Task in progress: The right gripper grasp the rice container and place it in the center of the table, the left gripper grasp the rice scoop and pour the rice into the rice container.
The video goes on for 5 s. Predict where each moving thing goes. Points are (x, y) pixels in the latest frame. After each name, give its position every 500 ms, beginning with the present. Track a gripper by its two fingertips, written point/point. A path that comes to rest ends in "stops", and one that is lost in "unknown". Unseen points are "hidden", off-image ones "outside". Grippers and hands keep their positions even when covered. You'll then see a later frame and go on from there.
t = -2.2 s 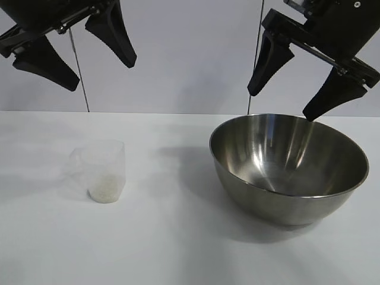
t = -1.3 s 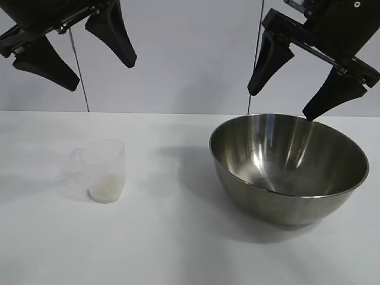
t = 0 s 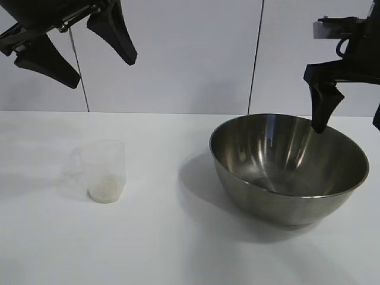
stainless steel bowl: (289, 168) (289, 168) (289, 168) (289, 168) (289, 168) (289, 168) (288, 167) (285, 156) (282, 144) (261, 140) (234, 149)
robot's right gripper: (335, 130)/(373, 130) (349, 134)/outside (338, 172)/(371, 179) (333, 173)/(365, 179) (337, 173)/(360, 178) (340, 173)/(357, 177) (339, 176)/(350, 178) (323, 186)/(324, 186) (326, 166)/(326, 166) (318, 156)/(319, 156) (275, 165)/(275, 166)

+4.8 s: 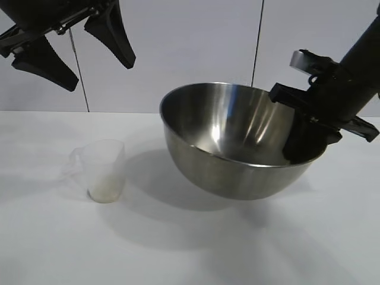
stainless steel bowl: (242, 140) (225, 159) (214, 179) (209, 190) stops
robot's left gripper: (83, 83)/(118, 68) (83, 83)/(118, 68) (83, 83)/(118, 68) (83, 83)/(118, 69) (83, 83)/(118, 69) (83, 83)/(118, 69) (83, 81)/(117, 69) (60, 38)/(93, 35) (24, 29)/(59, 37) outside/(8, 32) outside/(29, 150)
robot's right gripper: (292, 159)/(292, 160) (278, 169)/(278, 169) (274, 183)/(274, 183) (265, 196)/(265, 196) (254, 193)/(276, 197) (245, 116)/(279, 127) (267, 93)/(301, 110) stops

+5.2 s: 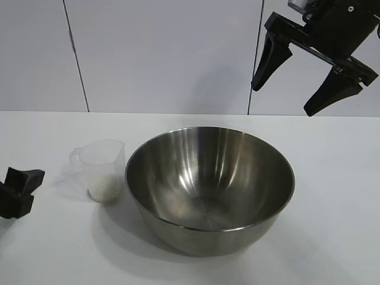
clear plastic rice scoop cup: (102, 170) (102, 170) (102, 170) (102, 170) (102, 170) (102, 170) (102, 170) (104, 170) (108, 168) stops
robot's left gripper: (5, 164)/(35, 177) (19, 171)/(48, 184) (27, 162)/(55, 175) (30, 159)/(58, 172) (36, 153)/(64, 166) (40, 182)/(66, 194) (48, 177)/(74, 188) (55, 164)/(81, 175) (61, 154)/(87, 164) (65, 150)/(88, 159) (70, 151)/(88, 158)

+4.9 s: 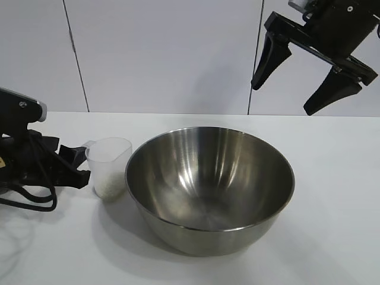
clear plastic rice scoop cup: (109, 167) (114, 166) (121, 167) (121, 167) (122, 167) (123, 167) (125, 166) (123, 164) (121, 162) (122, 144) (125, 113)
robot's left gripper: (70, 151)/(88, 158) (79, 148)/(97, 156) (88, 168)/(105, 177) (93, 167)/(109, 175) (96, 163)/(112, 171) (97, 161)/(113, 168) (101, 152)/(117, 159) (104, 152)/(115, 157) (109, 154)/(111, 155) (110, 136)/(110, 137) (108, 100)/(108, 100)

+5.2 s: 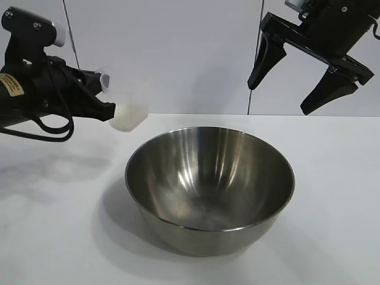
clear plastic rice scoop cup: (126, 99) (130, 84) (142, 87) (151, 93) (153, 93) (162, 91) (174, 107) (180, 126) (179, 136) (180, 133) (189, 129)
robot's left gripper: (111, 85)/(111, 85) (106, 68)/(106, 68) (123, 54)/(123, 55) (137, 67)/(137, 68) (147, 64)/(147, 64) (156, 62)/(156, 63) (172, 78)/(172, 78) (195, 91)/(195, 92) (199, 110)/(199, 110) (208, 103)/(207, 104) (223, 106)/(223, 106)

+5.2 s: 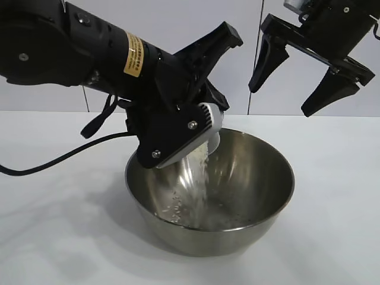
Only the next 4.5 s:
clear plastic rice scoop cup: (191, 128) (190, 127) (189, 126) (190, 126) (192, 125) (199, 123) (226, 102) (220, 53) (234, 16) (183, 7)
robot's left gripper: (227, 108)/(227, 108) (228, 110)/(227, 110) (228, 110)/(228, 110) (230, 110)/(229, 111) (232, 110)/(231, 111) (237, 107)/(236, 107) (247, 66)/(247, 67) (219, 14)/(219, 15) outside outside

